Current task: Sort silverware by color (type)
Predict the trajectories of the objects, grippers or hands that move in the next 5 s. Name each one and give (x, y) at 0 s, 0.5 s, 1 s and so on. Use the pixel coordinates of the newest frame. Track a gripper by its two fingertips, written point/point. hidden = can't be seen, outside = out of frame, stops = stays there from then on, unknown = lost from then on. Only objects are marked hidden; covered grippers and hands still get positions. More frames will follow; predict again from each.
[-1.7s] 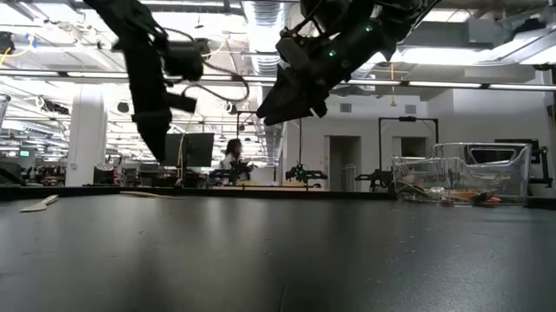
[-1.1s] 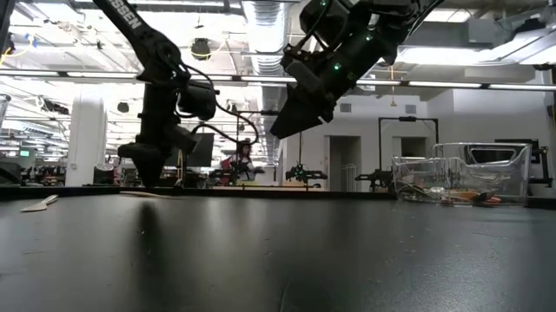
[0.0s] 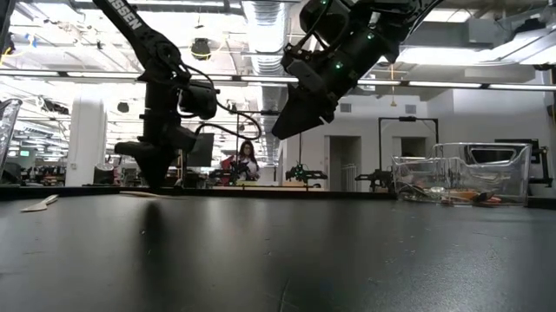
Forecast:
wooden knife: (152, 195) (159, 195) (165, 195) (185, 198) (215, 203) (216, 203) (211, 180) (155, 123) (68, 52) (5, 53) hidden
robot's left gripper: (156, 186)/(152, 188) (150, 201)/(146, 202) (167, 194)/(164, 195) (187, 200)/(186, 201) (218, 178)/(214, 178) (195, 211)/(182, 213) (191, 206)/(190, 206) (157, 111)/(158, 111) (2, 55)/outside outside outside
robot's right gripper: (272, 133)/(279, 137) (273, 133)/(279, 138) (276, 136)/(282, 141) (278, 136)/(284, 141) (283, 106)/(289, 115) (284, 106)/(290, 116) (283, 105)/(289, 115) (282, 107)/(290, 114) (276, 105)/(285, 111) (276, 105)/(285, 111) (249, 127)/(261, 135)

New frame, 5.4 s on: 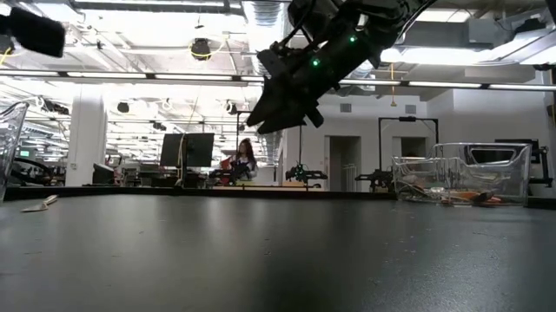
wooden utensil: (40, 205) (40, 205) (40, 205) (40, 205) (40, 205) (64, 203) (80, 203) (99, 177) (120, 138) hidden hidden
robot's left gripper: outside (28, 56)/(9, 53) (97, 111)/(100, 111) (67, 161)/(74, 163) (49, 185)/(66, 193) (59, 200)/(71, 206) (110, 204)/(115, 206) (125, 196)/(126, 196) (121, 96)/(120, 95) outside outside
robot's right gripper: (247, 123)/(259, 132) (251, 130)/(263, 138) (260, 140)/(271, 147) (262, 142)/(273, 149) (265, 146)/(275, 151) (283, 170)/(293, 172) (283, 170)/(293, 172) (285, 169)/(297, 172) (282, 154)/(295, 159) (281, 153)/(294, 158) (278, 151)/(291, 157)

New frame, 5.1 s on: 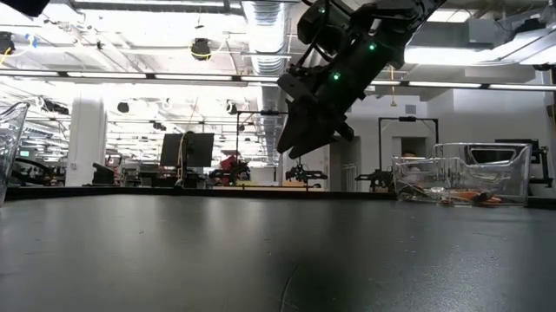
robot's left gripper: outside outside outside outside outside (143, 19)/(138, 14) (185, 24)/(184, 22) (157, 51)/(157, 50) (140, 56)/(140, 55) (142, 67)/(142, 66) (142, 77)/(142, 76)
robot's right gripper: (278, 151)/(291, 157) (275, 148)/(288, 155) (272, 145)/(286, 153) (271, 144)/(285, 153) (264, 112)/(277, 124) outside (396, 4)/(399, 16) outside/(397, 12) (422, 26)/(417, 36) (428, 37)/(422, 48) (450, 49)/(441, 60)

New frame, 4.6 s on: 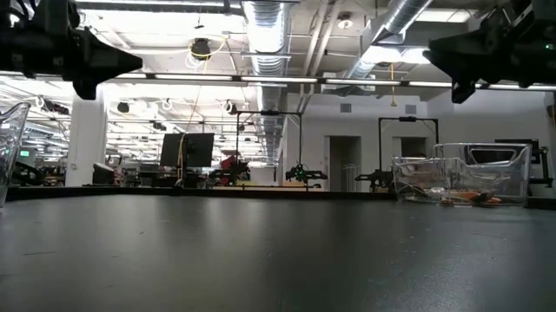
robot's left gripper: (142, 64)/(142, 63) (143, 77)/(143, 76) (142, 72)/(142, 71) (139, 56)/(139, 55) (143, 55)/(143, 54) (146, 75)/(146, 74) stops
robot's right gripper: (430, 41)/(424, 51) (446, 60)/(439, 70) (454, 59)/(445, 69) (462, 45)/(451, 55) (447, 66)/(440, 75) (439, 80)/(435, 88) stops

